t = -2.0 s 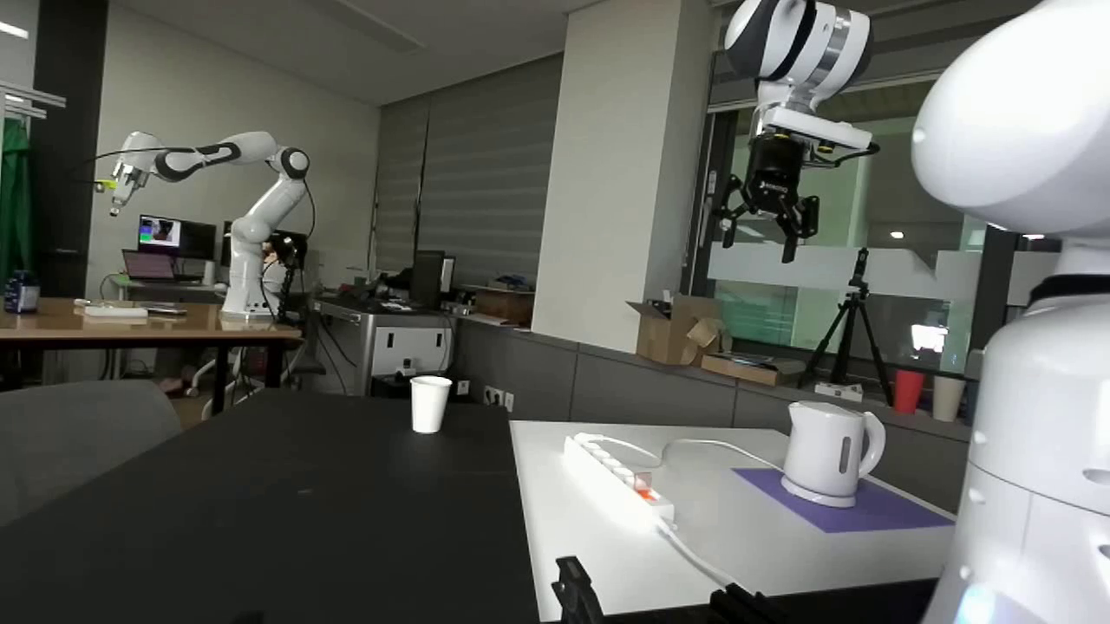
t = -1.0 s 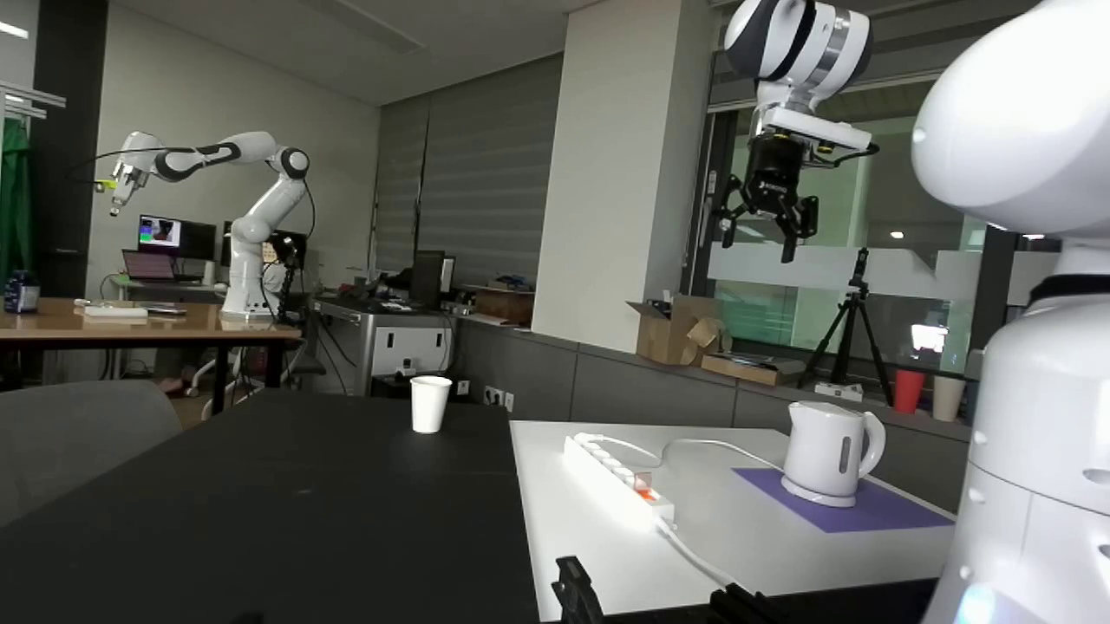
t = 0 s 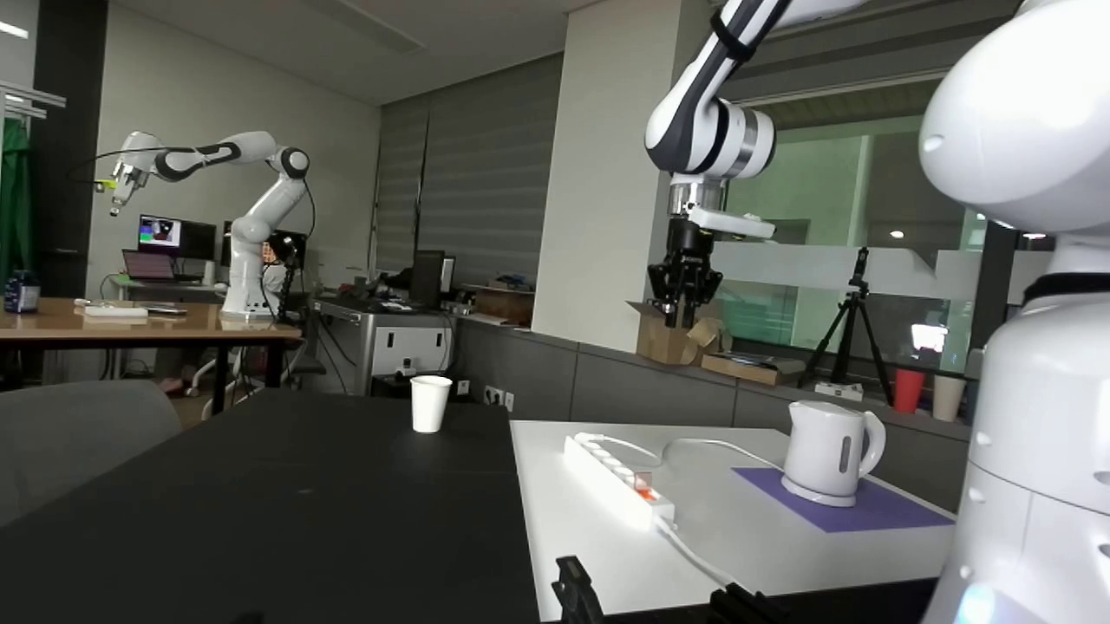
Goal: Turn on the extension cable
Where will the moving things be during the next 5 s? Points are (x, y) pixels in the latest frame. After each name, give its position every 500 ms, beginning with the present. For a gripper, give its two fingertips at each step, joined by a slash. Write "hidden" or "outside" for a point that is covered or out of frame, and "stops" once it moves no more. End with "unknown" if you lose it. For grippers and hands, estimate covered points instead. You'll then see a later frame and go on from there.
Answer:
gripper: (687, 327)/(671, 326) (673, 346)/(673, 346) (674, 346)/(673, 346) (674, 348)/(673, 348) (666, 383)/(666, 383) (662, 418)/(662, 418) (657, 446)/(656, 446) (656, 456)/(655, 456) (655, 456)/(655, 456) (655, 470)/(655, 470) (659, 486)/(658, 486)

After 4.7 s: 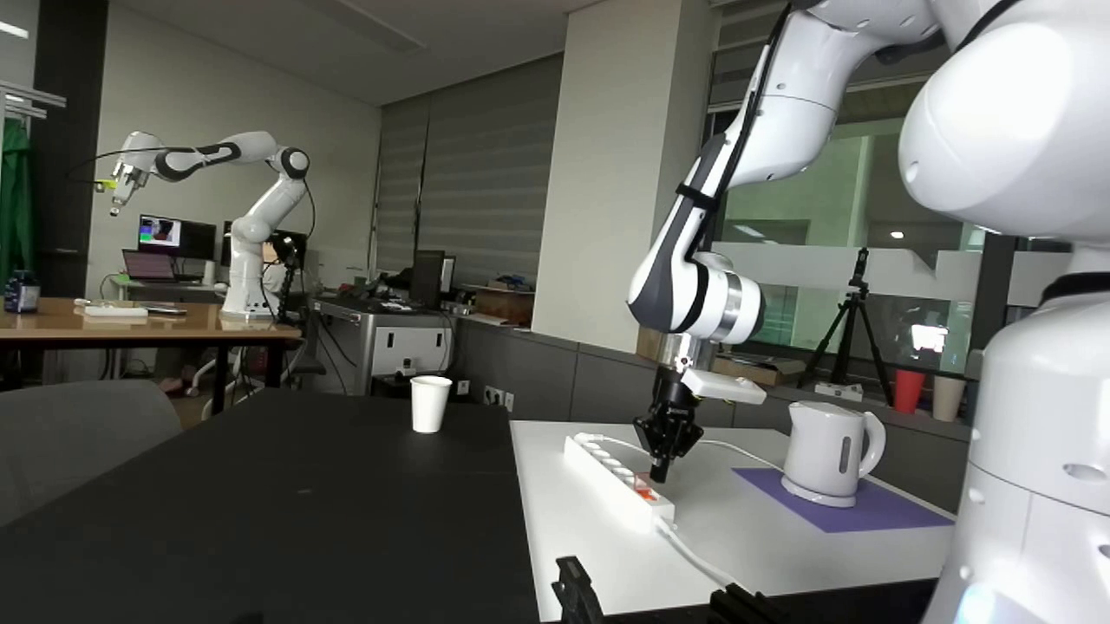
white power strip: (617, 480) (617, 480) (617, 480) (617, 480) (617, 480) (609, 482) (591, 486) stops
gripper: (657, 478)/(657, 478) (656, 487)/(656, 487) (653, 493)/(652, 493) (651, 496)/(650, 496) (649, 496)/(649, 496) (637, 497)/(636, 497) (621, 502)/(621, 502) (620, 505)/(620, 505) (621, 505)/(620, 505) (618, 484)/(618, 484) (621, 449)/(621, 449)

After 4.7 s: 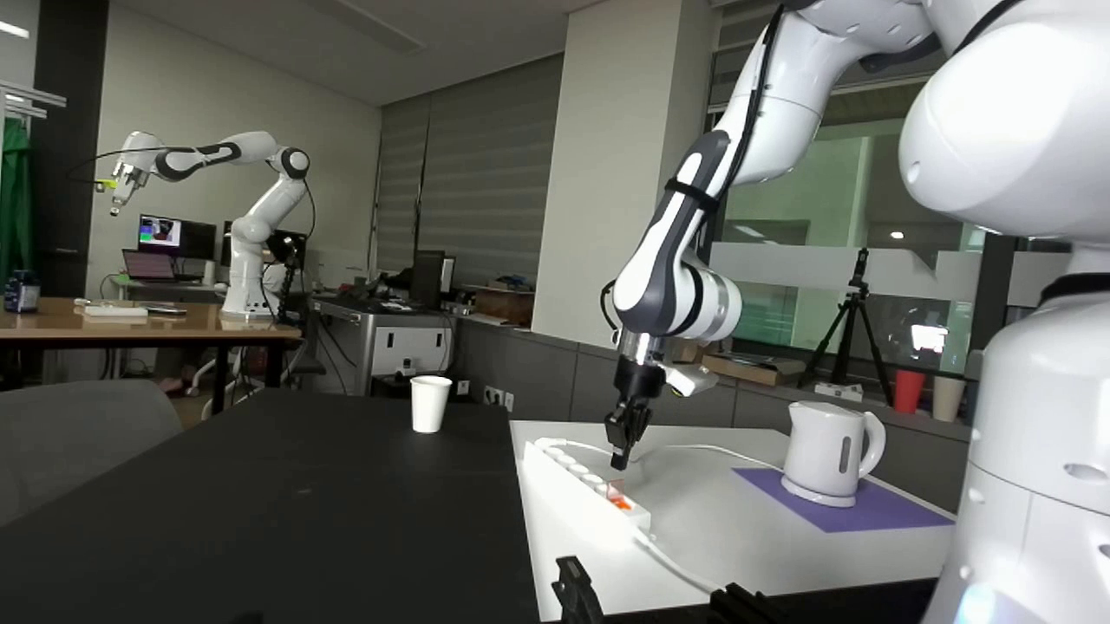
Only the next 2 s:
gripper: (618, 467)/(617, 467) (631, 441)/(628, 442) (657, 422)/(637, 423) (674, 409)/(642, 411) (675, 412)/(643, 413)

